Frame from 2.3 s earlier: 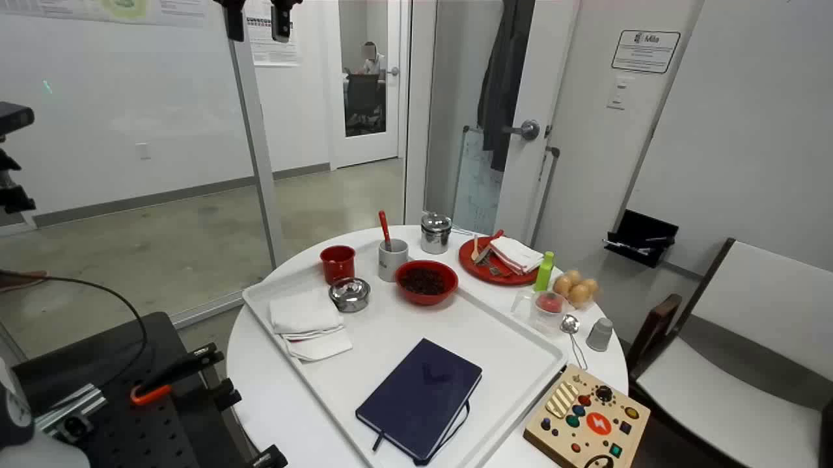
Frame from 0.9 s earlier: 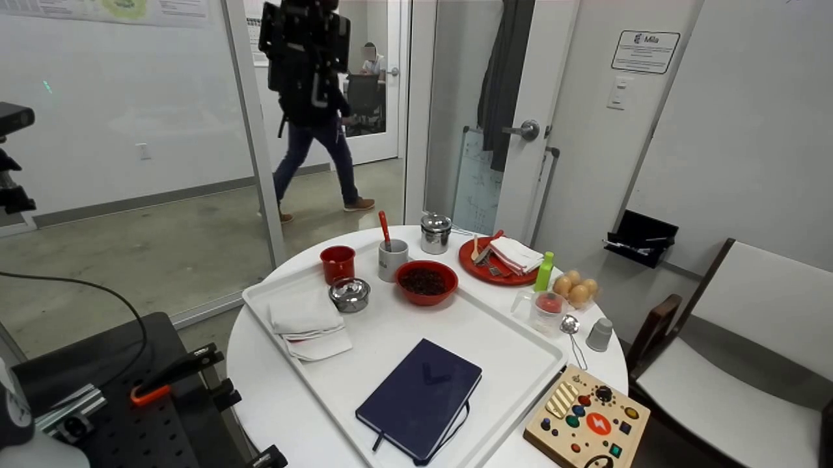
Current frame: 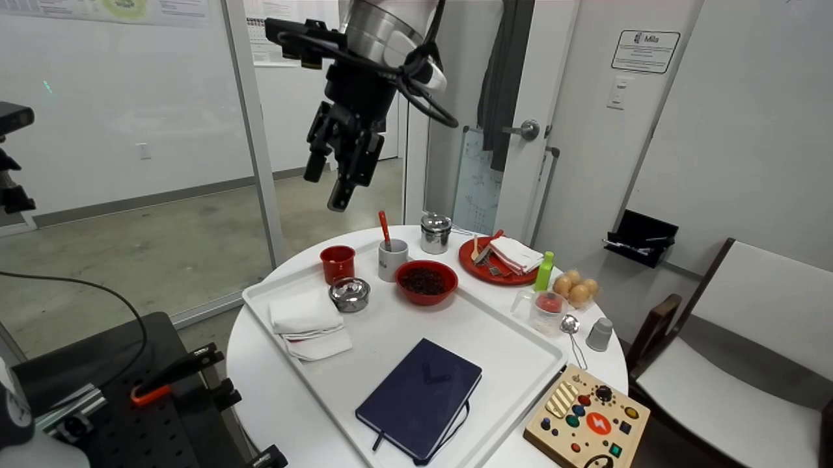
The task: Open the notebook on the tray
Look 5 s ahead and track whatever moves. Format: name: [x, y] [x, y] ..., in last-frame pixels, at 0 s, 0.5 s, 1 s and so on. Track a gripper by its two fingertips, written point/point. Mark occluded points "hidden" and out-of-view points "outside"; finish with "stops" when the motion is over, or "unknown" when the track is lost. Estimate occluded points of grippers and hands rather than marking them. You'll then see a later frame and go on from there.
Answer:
gripper: [334, 210]/[311, 183] [363, 237]/[336, 207] [386, 304]/[356, 262] [385, 298]/[353, 253] [437, 316]/[408, 275] [463, 375]/[441, 327] [465, 378]/[444, 330] [467, 393]/[446, 346] [480, 400]/[456, 355] stops

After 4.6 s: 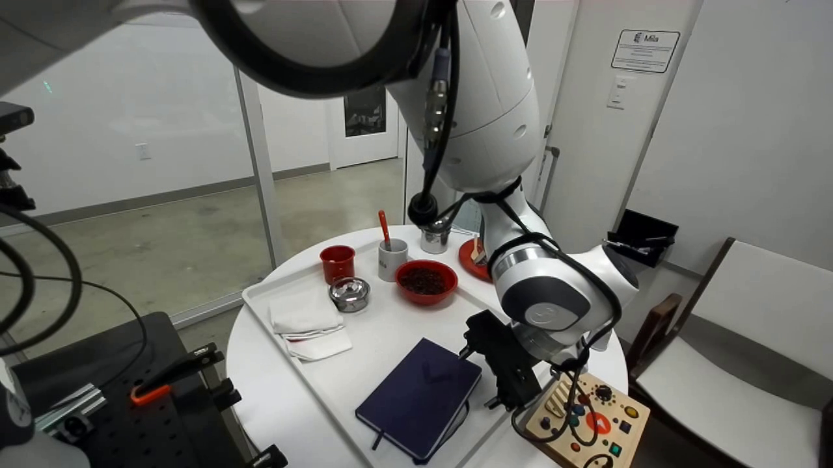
gripper: [486, 403]/[462, 360] [483, 397]/[461, 354] [473, 394]/[452, 350] [469, 393]/[449, 349] [467, 391]/[447, 348] [467, 390]/[447, 347] [463, 388]/[443, 345] [462, 382]/[443, 339] [465, 379]/[445, 337] [463, 382]/[443, 340] [468, 386]/[448, 344]

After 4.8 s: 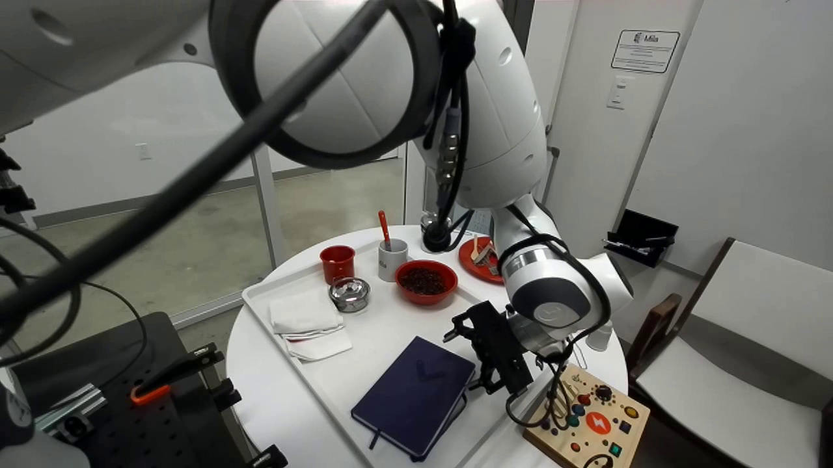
gripper: [465, 384]/[446, 342] [469, 389]/[449, 347] [466, 392]/[446, 350] [468, 391]/[448, 348] [470, 388]/[450, 347] [470, 383]/[450, 342] [466, 381]/[446, 340] [463, 378]/[444, 337] [461, 370]/[440, 329] [453, 358]/[430, 318] [441, 352]/[417, 311]

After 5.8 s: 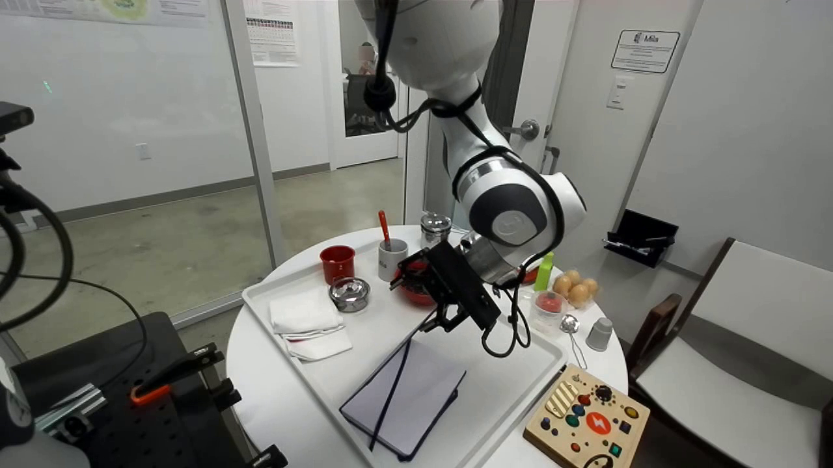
dark blue notebook: [404, 396] [397, 389] [391, 382] [387, 380] [384, 379] [381, 379] stops
gripper: [420, 327]/[392, 290] [395, 319]/[366, 282] [379, 318]/[349, 282] [363, 310]/[333, 276] [356, 312]/[326, 278] [354, 326]/[326, 293] [350, 330]/[324, 296] [347, 332]/[322, 298] [345, 339]/[320, 306] [350, 342]/[325, 311] [357, 344]/[332, 314]

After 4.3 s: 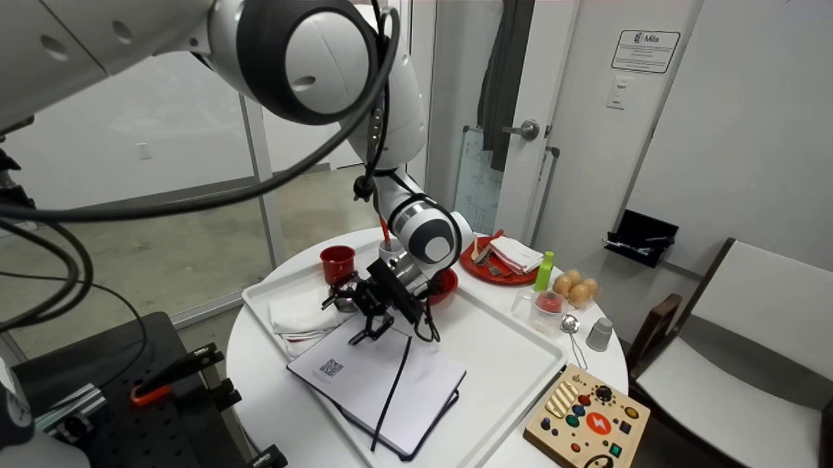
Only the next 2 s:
gripper: [348, 341]/[323, 310] [356, 344]/[330, 314] [360, 344]/[335, 313] [362, 342]/[337, 311] [355, 325]/[331, 289]

